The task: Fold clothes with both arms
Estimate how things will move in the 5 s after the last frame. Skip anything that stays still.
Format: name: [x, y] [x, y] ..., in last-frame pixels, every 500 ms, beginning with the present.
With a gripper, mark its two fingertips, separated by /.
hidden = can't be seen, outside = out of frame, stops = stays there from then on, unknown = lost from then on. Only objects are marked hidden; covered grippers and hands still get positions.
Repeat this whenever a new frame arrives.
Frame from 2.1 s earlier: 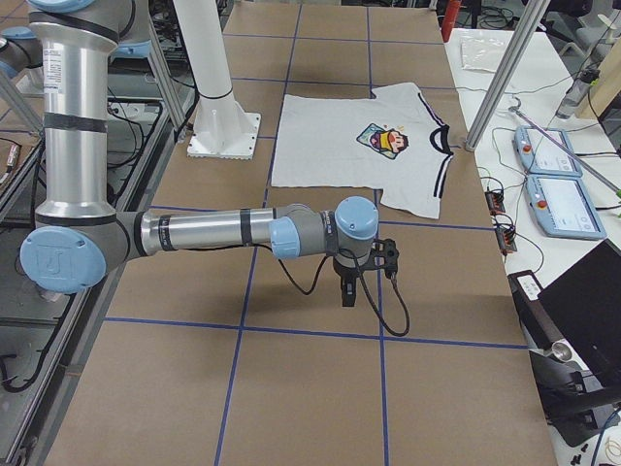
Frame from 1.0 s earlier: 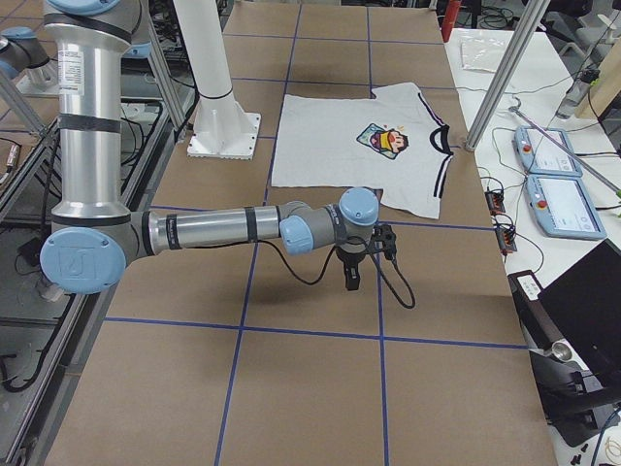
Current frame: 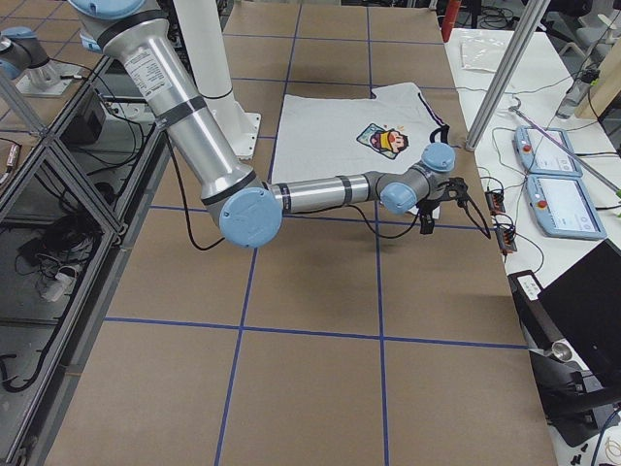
robot's right gripper: [419, 209]/[423, 232] [429, 202]/[428, 222] [433, 205]/[432, 221] [437, 209]/[436, 223] [439, 211]/[438, 224] [440, 212]/[440, 222] [440, 216]/[440, 216] [444, 199]/[444, 199] [426, 174]/[426, 174] [430, 160]/[430, 160] [434, 158]/[433, 158]

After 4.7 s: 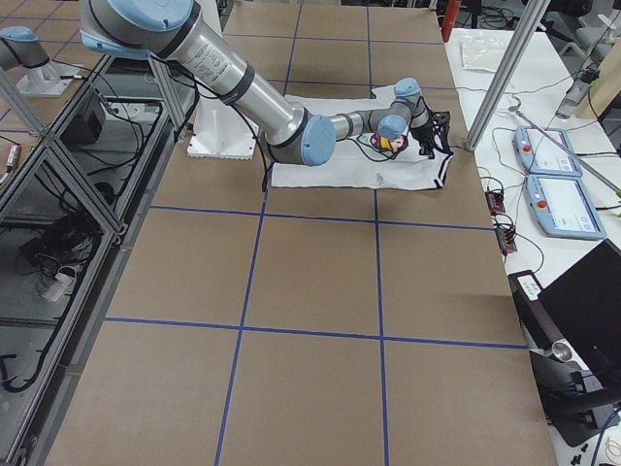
robot's left gripper: outside/[367, 6] outside/[367, 5] [376, 12]/[376, 18] [384, 43]/[387, 49] [400, 67]/[406, 72] [409, 76]/[415, 81] [410, 81]/[414, 86] [411, 83]/[413, 86] [412, 83]/[414, 85] [414, 84]/[414, 84] [419, 90]/[419, 90]
robot's right gripper: [432, 159]/[432, 159] [433, 153]/[432, 158] [423, 134]/[419, 152] [407, 131]/[402, 153] [395, 133]/[389, 157] stops

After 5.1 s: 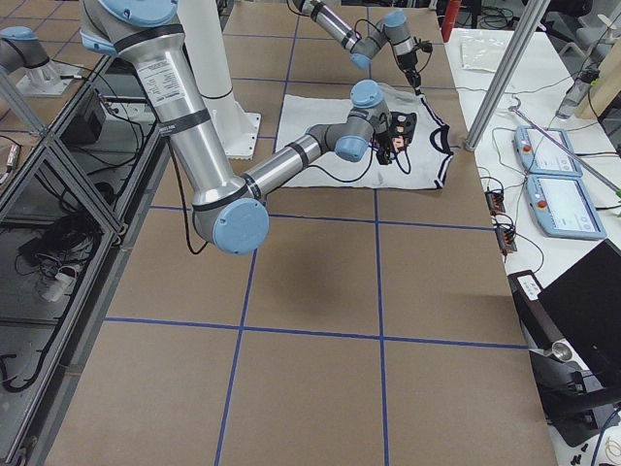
robot's left gripper: [419, 95]/[419, 95] [421, 104]/[421, 104] [420, 106]/[423, 108] [401, 109]/[404, 111] [370, 89]/[372, 91] [354, 76]/[356, 78] [351, 77]/[353, 78] stops
robot's right gripper: [396, 139]/[390, 162] [395, 142]/[389, 165] [393, 142]/[387, 165] [373, 144]/[363, 166] [326, 155]/[314, 175] [294, 164]/[279, 180] [280, 172]/[265, 185] [278, 173]/[264, 186] [277, 176]/[266, 186] [277, 178]/[267, 187] [274, 182]/[271, 184]

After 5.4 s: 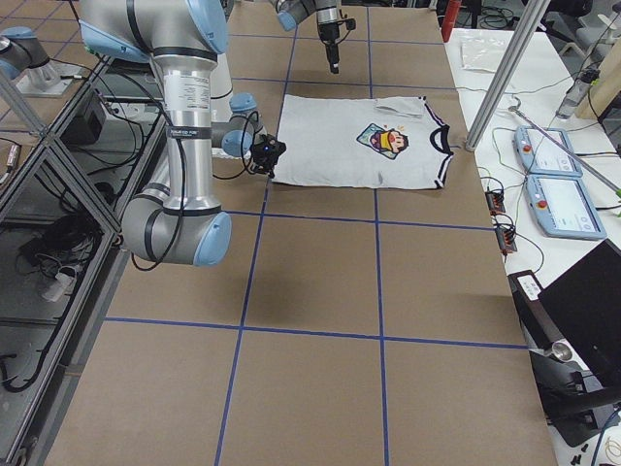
white printed T-shirt: [360, 143] [360, 142] [360, 142] [360, 142] [360, 142] [360, 142] [360, 142] [360, 142] [356, 142] [351, 142] [346, 142]
robot's left gripper: [335, 73]/[337, 75] [305, 78]/[309, 81] [290, 86]/[294, 91] [288, 89]/[292, 94] [288, 92]/[292, 97] [286, 94]/[289, 99] [284, 95]/[287, 100] [285, 98]/[286, 98] [284, 95]/[284, 95] [271, 90]/[271, 90] [270, 81]/[270, 81]
robot's right gripper: [273, 177]/[273, 177] [273, 172]/[273, 172] [271, 170]/[271, 170] [272, 170]/[272, 170] [272, 170]/[272, 170] [272, 170]/[272, 170] [272, 170]/[272, 170] [272, 170]/[272, 170] [271, 170]/[271, 170] [252, 169]/[252, 169] [260, 163]/[260, 163]

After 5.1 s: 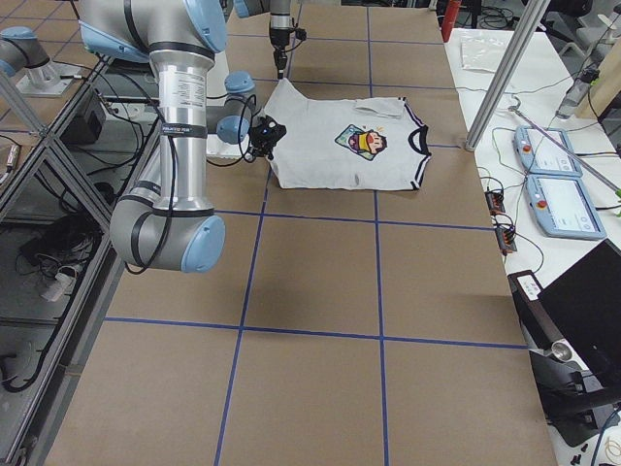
white printed T-shirt: [344, 142] [357, 142] [369, 143] [377, 143] [380, 143] stops
robot's left gripper: [280, 80]/[280, 80] [332, 83]/[332, 83] [367, 81]/[367, 81] [386, 82]/[386, 82] [397, 86]/[397, 86] [403, 86]/[403, 86] [408, 82]/[409, 84] stops
robot's right gripper: [271, 159]/[271, 159] [317, 154]/[317, 154] [367, 166]/[367, 166] [396, 176]/[396, 176] [408, 179]/[408, 179] [413, 181]/[413, 181] [415, 175]/[415, 175] [403, 163]/[398, 170] [358, 169]/[351, 178] [345, 173]/[336, 183] [344, 176]/[337, 183]

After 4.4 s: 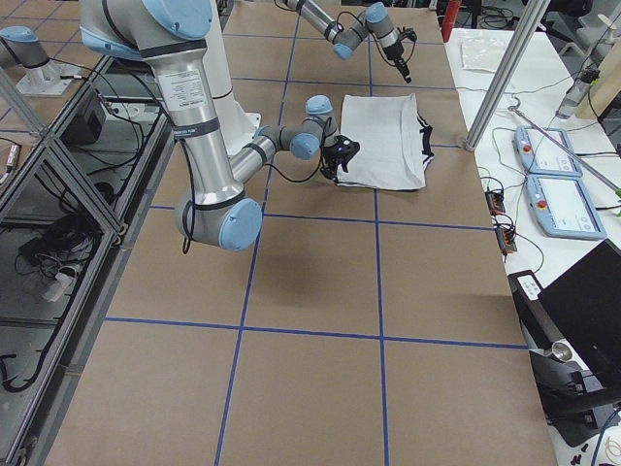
white printed T-shirt: [383, 143] [383, 143] [379, 145] [357, 152] [314, 160] [305, 162] [296, 163] [295, 163] [296, 163] [316, 155] [338, 147]
robot's left gripper: [407, 80]/[410, 83] [407, 80]/[410, 83] [407, 80]/[409, 83] [399, 77]/[402, 80] [365, 79]/[368, 80] [324, 91]/[329, 94] [307, 104]/[313, 109] [305, 111]/[310, 116] [314, 113]/[314, 113] [342, 103]/[342, 103] [389, 101]/[390, 101]
robot's right gripper: [346, 173]/[337, 182] [344, 176]/[337, 184] [340, 175]/[340, 175] [304, 164]/[303, 165] [244, 155]/[244, 156] [230, 155]/[224, 159] [266, 144]/[247, 156] [274, 144]/[255, 156] [277, 145]/[257, 157] [278, 146]/[259, 158] [285, 140]/[266, 153]

